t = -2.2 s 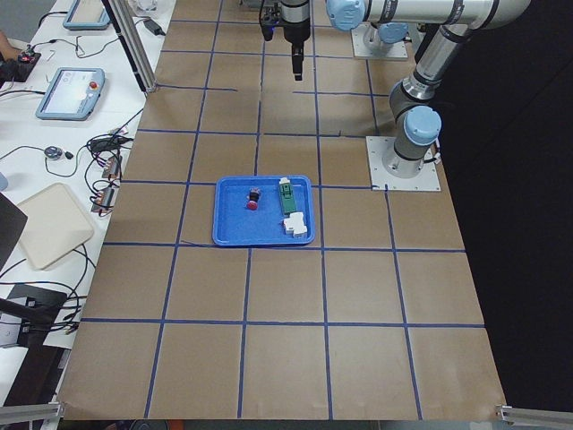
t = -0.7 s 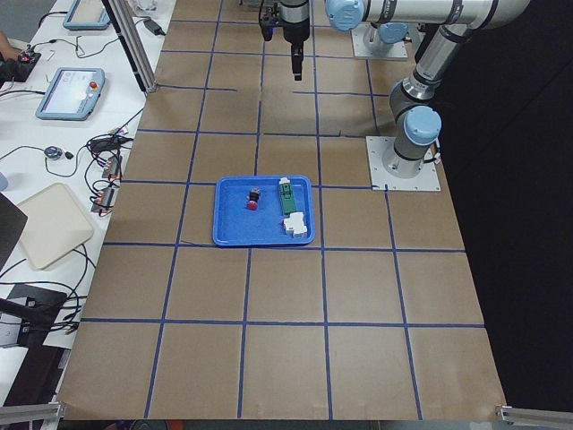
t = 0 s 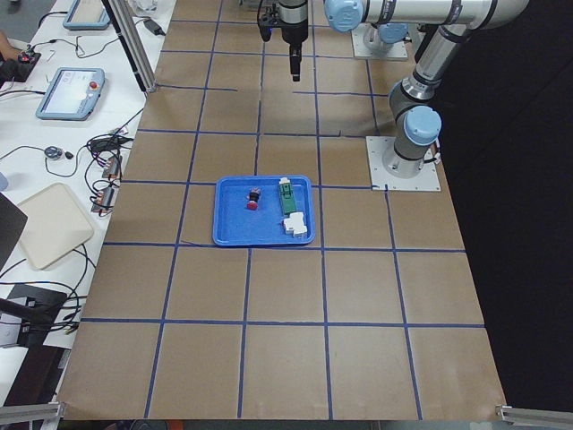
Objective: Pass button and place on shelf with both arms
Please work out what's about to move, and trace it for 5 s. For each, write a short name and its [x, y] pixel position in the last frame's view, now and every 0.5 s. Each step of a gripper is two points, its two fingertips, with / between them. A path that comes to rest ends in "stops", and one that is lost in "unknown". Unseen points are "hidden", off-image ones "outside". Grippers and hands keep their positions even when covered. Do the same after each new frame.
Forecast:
robot's left gripper: [293, 85]/[294, 67] [279, 111]/[273, 92] [280, 151]/[260, 134] [281, 188]/[255, 176] [268, 196]/[242, 189] [263, 198]/[238, 195] [263, 202]/[238, 200] [265, 205]/[241, 203] [265, 205]/[244, 204] [260, 203]/[249, 203] [256, 181]/[245, 180]

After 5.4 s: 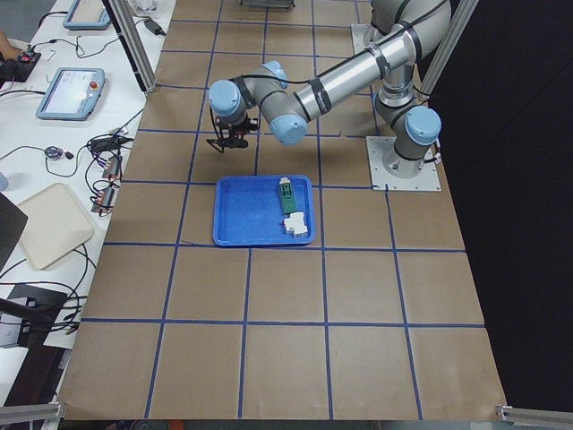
robot's left gripper: [249, 132]/[238, 132] [258, 64]/[247, 65] [268, 33]/[258, 34] [274, 22]/[264, 24] [277, 14]/[267, 16] [278, 12]/[268, 13] [280, 10]/[270, 11] stops
robot's right gripper: outside outside outside outside outside outside outside [283, 0]/[261, 1] [282, 2]/[264, 3] [279, 1]/[269, 1] [279, 0]/[269, 0]

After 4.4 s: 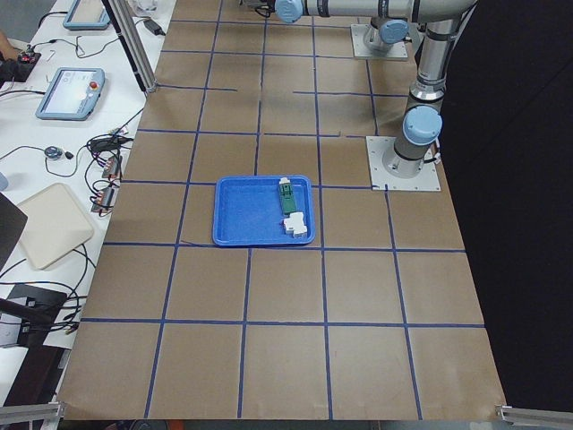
robot's left gripper: [281, 7]/[270, 8] [281, 7]/[270, 9] [283, 5]/[269, 7] [278, 14]/[255, 16] [261, 60]/[237, 53] [268, 82]/[252, 66] [270, 83]/[262, 66] [270, 81]/[265, 65] [274, 81]/[271, 64] [282, 80]/[282, 63] [287, 80]/[288, 63]
robot's right gripper: [279, 2]/[269, 2] [279, 0]/[269, 0] outside/[269, 0] outside outside outside outside outside outside outside outside

